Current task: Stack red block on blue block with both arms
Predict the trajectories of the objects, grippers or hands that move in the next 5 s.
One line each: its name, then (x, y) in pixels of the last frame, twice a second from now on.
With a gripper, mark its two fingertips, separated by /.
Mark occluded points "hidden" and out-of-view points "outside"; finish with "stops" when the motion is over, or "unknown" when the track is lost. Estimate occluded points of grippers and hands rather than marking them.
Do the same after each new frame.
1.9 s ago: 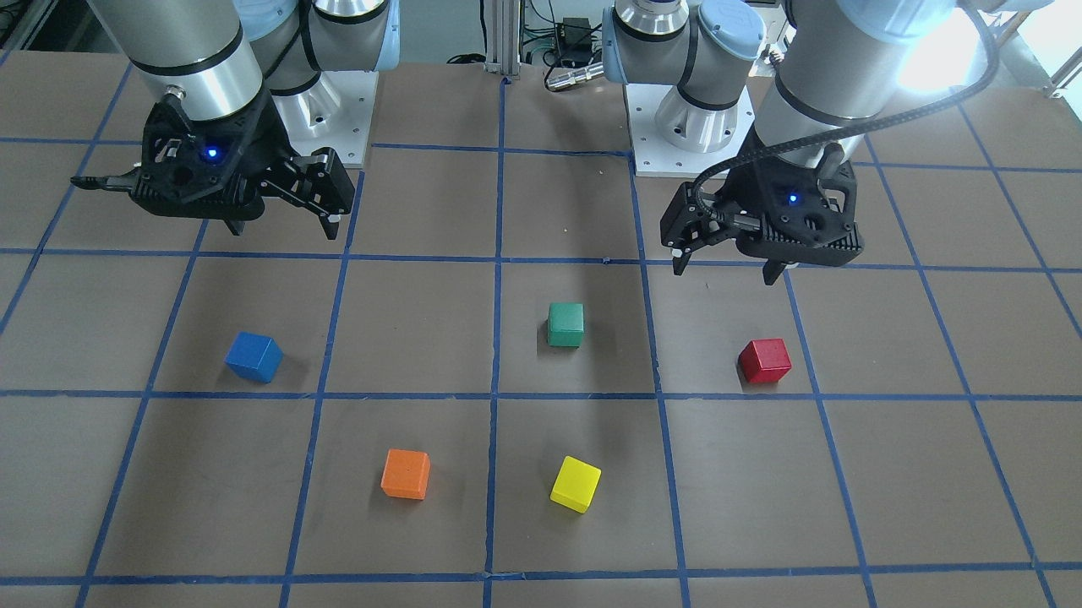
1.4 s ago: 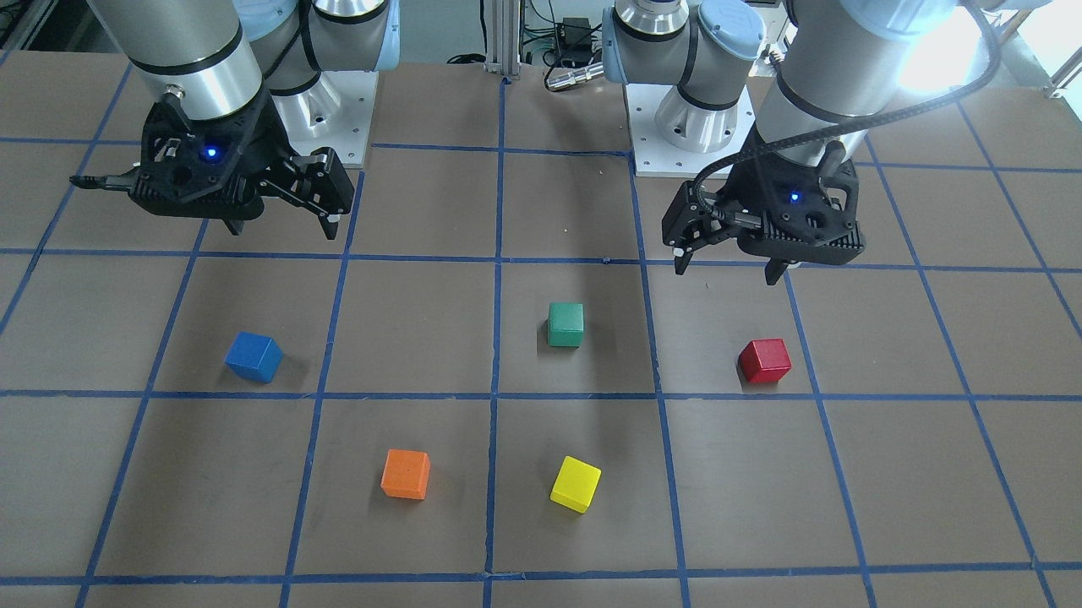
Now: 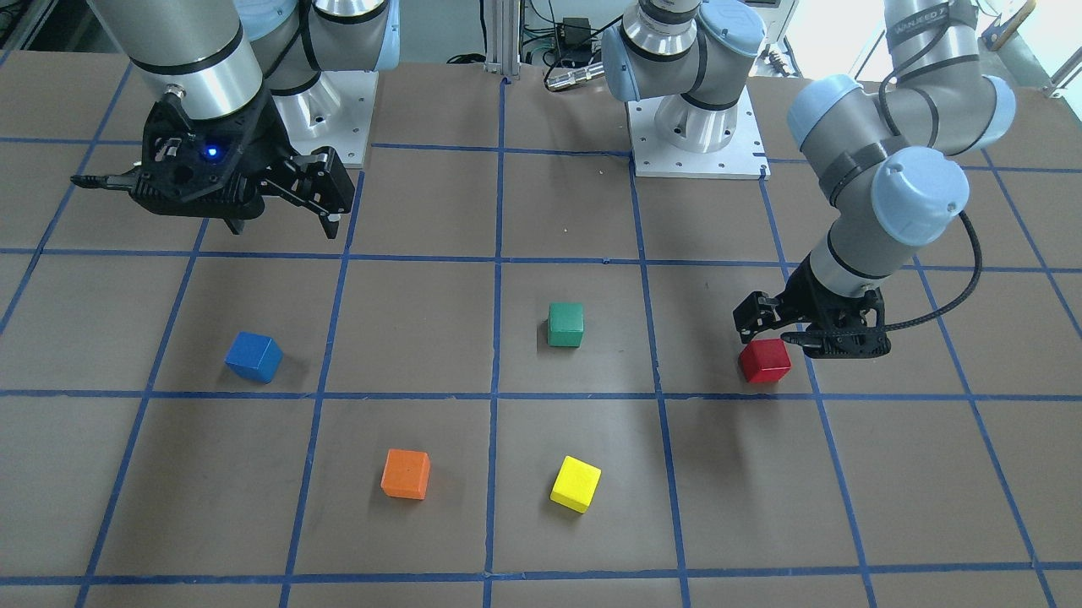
red block: (764, 360) (768, 363) (772, 365) (775, 368) (680, 357) (584, 346) (490, 334) (473, 336) (456, 338) (445, 339) (445, 339)
robot's left gripper: (806, 336)/(745, 338) (801, 343)/(744, 346) (790, 352)/(741, 354) (791, 361)/(757, 363) (760, 371)/(721, 371) (605, 346)/(565, 343) (510, 331)/(472, 329) (470, 335)/(435, 333) (463, 338)/(428, 338) (491, 329)/(430, 329) (579, 332)/(512, 335)

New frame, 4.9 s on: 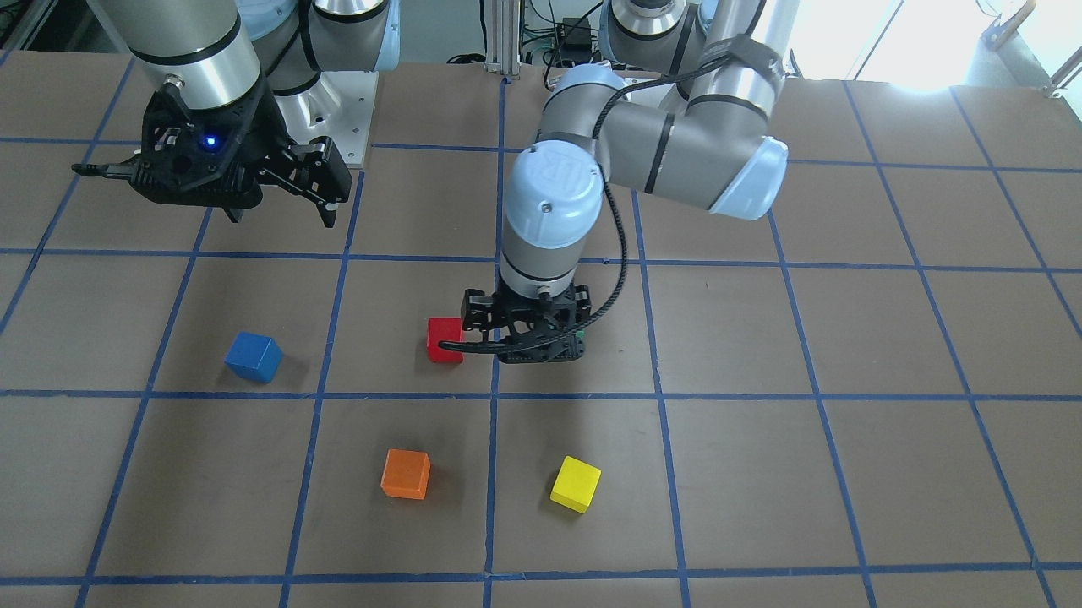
red block: (445, 339) (445, 339) (445, 339) (445, 339) (445, 339) (445, 339) (445, 339) (435, 338) (385, 330) (335, 323) (274, 326)
robot's left gripper: (554, 332)/(488, 336) (691, 292)/(616, 294) (765, 234)/(685, 234) (750, 218)/(673, 215) (747, 222)/(671, 219) (749, 220)/(672, 217) (747, 220)/(671, 218) (747, 221)/(671, 218) (748, 219)/(672, 216) (747, 224)/(671, 221) (751, 240)/(674, 235)
robot's right gripper: (329, 221)/(245, 217) (334, 223)/(251, 219) (364, 254)/(290, 248) (421, 300)/(354, 292) (463, 336)/(401, 326) (484, 350)/(426, 339) (474, 341)/(417, 332) (471, 338)/(418, 332) (453, 340)/(418, 337) (360, 324)/(321, 321) (273, 322)/(232, 317)

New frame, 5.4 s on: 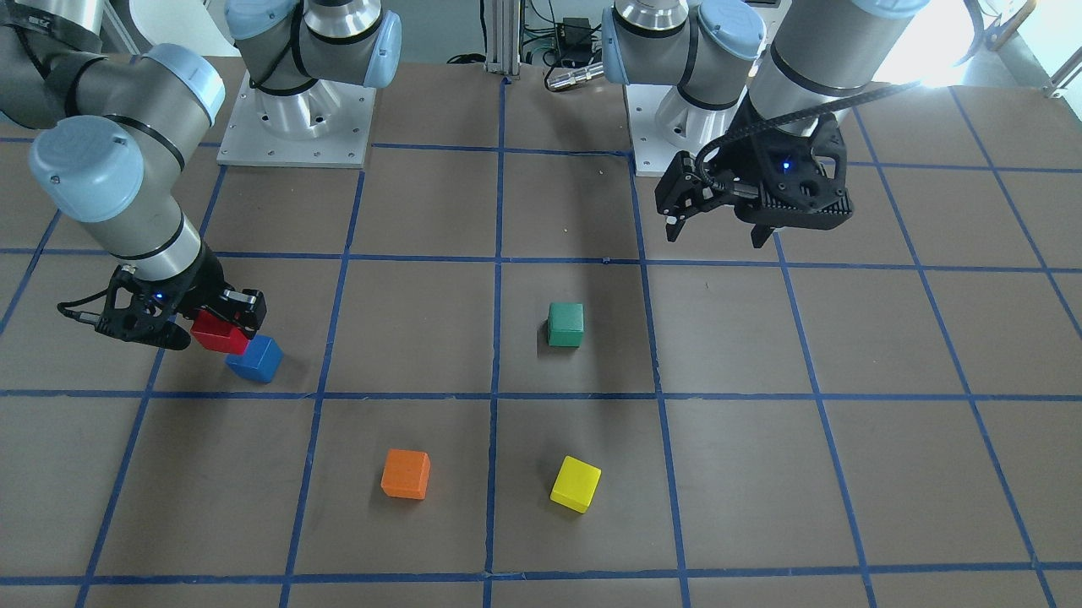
red block: (220, 329) (229, 333) (233, 336) (236, 339) stops
robot's left gripper: (751, 242)/(673, 237) (750, 243)/(673, 238) (751, 243)/(673, 237) (751, 243)/(673, 237) (751, 243)/(673, 237) (751, 243)/(673, 237) (751, 243)/(674, 237) (753, 242)/(674, 237) (755, 241)/(677, 236) (776, 243)/(694, 239) (797, 243)/(711, 241)
robot's right gripper: (252, 333)/(214, 326) (260, 337)/(224, 329) (264, 339)/(228, 332) (265, 340)/(229, 333) (265, 342)/(230, 335) (265, 348)/(227, 340) (260, 342)/(198, 328) (260, 279)/(187, 267) (304, 224)/(219, 218) (308, 230)/(222, 225) (309, 235)/(225, 227)

